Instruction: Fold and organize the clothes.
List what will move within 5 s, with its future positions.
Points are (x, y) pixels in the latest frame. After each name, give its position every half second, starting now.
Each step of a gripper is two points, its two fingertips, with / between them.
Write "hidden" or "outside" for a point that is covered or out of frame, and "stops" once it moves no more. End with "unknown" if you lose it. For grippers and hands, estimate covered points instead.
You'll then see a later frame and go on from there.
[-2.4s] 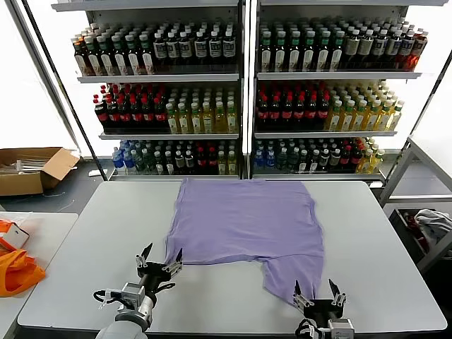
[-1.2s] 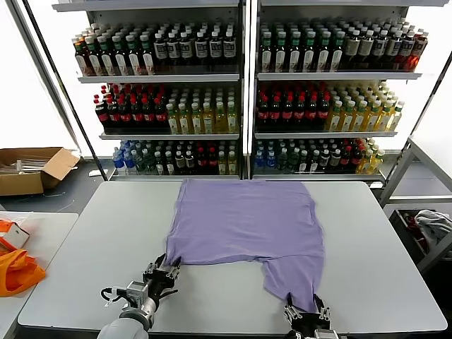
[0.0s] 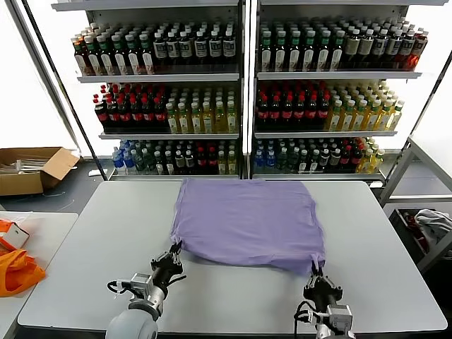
purple T-shirt: (248, 223) (248, 214) (248, 210) (248, 210) (248, 210) (248, 210) (248, 210) (248, 211) (249, 212) (250, 214) (251, 216)
robot's left gripper: (179, 239)/(180, 239) (185, 220)/(186, 220) (186, 212)/(187, 212) (185, 210)/(187, 210) (179, 213)/(195, 214) (172, 217)/(196, 220) (168, 218)/(193, 220) (164, 218)/(188, 220) (171, 227)/(184, 227) (179, 233)/(181, 233) (180, 231)/(181, 232)
robot's right gripper: (319, 250)/(317, 250) (314, 223)/(312, 223) (305, 215)/(303, 215) (301, 213)/(293, 213) (321, 216)/(297, 215) (342, 232)/(313, 228) (341, 240)/(313, 236) (336, 244)/(309, 241) (328, 246)/(315, 245) (321, 248)/(319, 248) (326, 242)/(324, 242)

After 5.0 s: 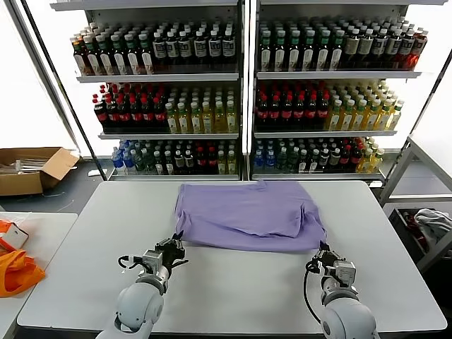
purple T-shirt: (251, 216) (254, 232) (255, 250) stops
robot's left gripper: (180, 231)/(181, 232) (175, 249)/(177, 249) (174, 278)/(176, 278) (168, 274)/(185, 278) (162, 258)/(190, 264) (163, 239)/(190, 245) (167, 219)/(192, 224) (163, 206)/(187, 210) (163, 210)/(186, 213) (163, 212)/(185, 215) (170, 217)/(180, 219)
robot's right gripper: (326, 242)/(324, 242) (335, 272)/(333, 272) (340, 292)/(332, 291) (348, 283)/(321, 281) (344, 257)/(313, 254) (332, 219)/(304, 217) (313, 188)/(287, 187) (299, 179)/(275, 178) (296, 187)/(274, 187) (293, 191)/(272, 191) (290, 196)/(280, 196)

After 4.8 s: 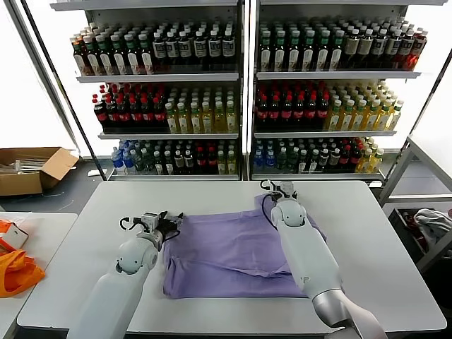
purple T-shirt: (255, 251) (255, 252) (254, 252) (253, 253) (253, 257) (253, 263) (254, 268) stops
robot's left gripper: (166, 214)/(182, 216) (175, 223)/(178, 224) (175, 220)/(176, 220) (171, 211)/(172, 211) (171, 220)/(173, 220) (174, 233)/(175, 233) (173, 247)/(174, 247) (172, 255)/(174, 255) (169, 251)/(182, 254) (159, 247)/(186, 252) (157, 253)/(184, 255)
robot's right gripper: (292, 194)/(277, 194) (284, 198)/(282, 198) (287, 195)/(285, 195) (289, 183)/(287, 183) (303, 198)/(301, 197) (319, 220)/(317, 220) (327, 235)/(325, 235) (328, 251)/(325, 250) (329, 261)/(318, 259) (359, 254)/(328, 248) (375, 242)/(341, 235)

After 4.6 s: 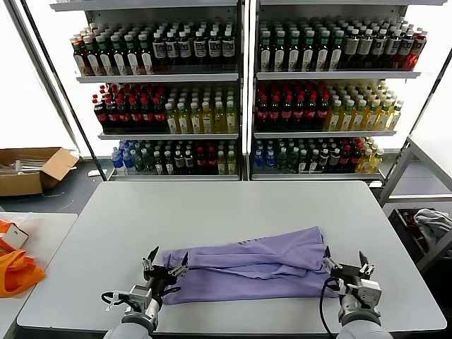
purple T-shirt: (254, 270) (254, 270) (255, 270) (254, 270) (221, 266) (145, 255) (141, 256) (154, 258) (159, 258) (162, 258) (165, 258)
robot's left gripper: (158, 248)/(185, 253) (157, 255)/(185, 257) (162, 264)/(182, 263) (174, 266)/(177, 266) (157, 254)/(159, 254) (67, 223)/(69, 223) (82, 226)/(84, 226) (152, 238)/(154, 238) (181, 242)/(183, 242) (192, 241)/(196, 242) (197, 239)/(216, 241)
robot's right gripper: (366, 250)/(334, 244) (375, 241)/(341, 234) (374, 238)/(340, 232) (372, 238)/(338, 232) (369, 236)/(335, 230) (361, 234)/(329, 229) (362, 237)/(329, 231) (368, 247)/(334, 240) (366, 253)/(333, 246) (362, 258)/(329, 251) (358, 257)/(325, 250)

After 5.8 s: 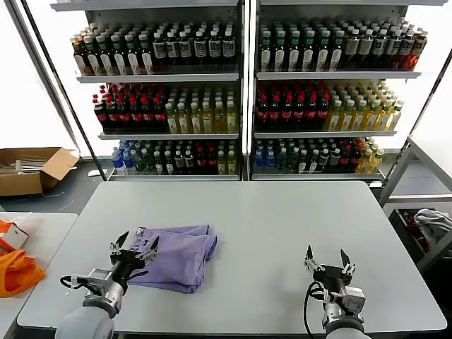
purple T-shirt: (169, 258) (169, 258) (169, 258) (166, 256) (164, 255) (142, 248) (92, 235) (99, 233) (144, 238) (190, 243) (208, 245)
robot's left gripper: (130, 232)/(158, 237) (120, 243)/(146, 244) (122, 250)/(147, 248) (130, 252)/(145, 250) (139, 253)/(141, 253) (116, 239)/(118, 238) (54, 213)/(56, 212) (78, 198)/(80, 198) (186, 224)/(188, 224) (231, 221)/(237, 222) (219, 208)/(240, 211)
robot's right gripper: (342, 251)/(310, 246) (343, 253)/(311, 249) (342, 256)/(310, 251) (340, 255)/(308, 251) (339, 253)/(308, 249) (338, 251)/(307, 247) (337, 251)/(306, 247) (344, 257)/(313, 252) (344, 267)/(312, 262) (341, 270)/(309, 266) (314, 259)/(286, 254)

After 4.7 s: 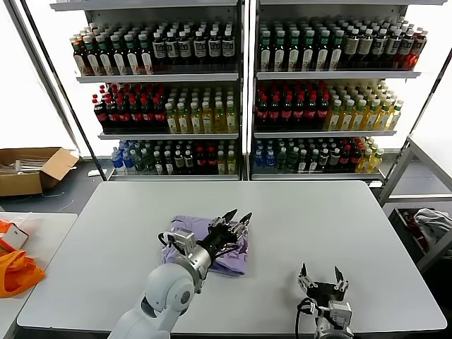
purple T-shirt: (208, 245) (208, 245) (208, 245) (207, 244) (229, 243) (252, 241) (261, 241) stops
robot's left gripper: (236, 213)/(248, 216) (197, 208)/(223, 211) (164, 214)/(191, 215) (153, 218)/(180, 218) (149, 219)/(176, 218) (157, 222)/(185, 220) (167, 228)/(194, 227) (163, 225)/(190, 223) (162, 229)/(189, 228) (163, 231)/(190, 230) (163, 234)/(191, 233)
robot's right gripper: (336, 268)/(305, 264) (293, 252)/(267, 246) (257, 250)/(233, 244) (241, 252)/(232, 249) (258, 244)/(256, 244) (306, 235)/(298, 236) (311, 228)/(286, 230) (306, 241)/(277, 242) (308, 251)/(279, 249) (308, 263)/(280, 261) (298, 247)/(269, 247)

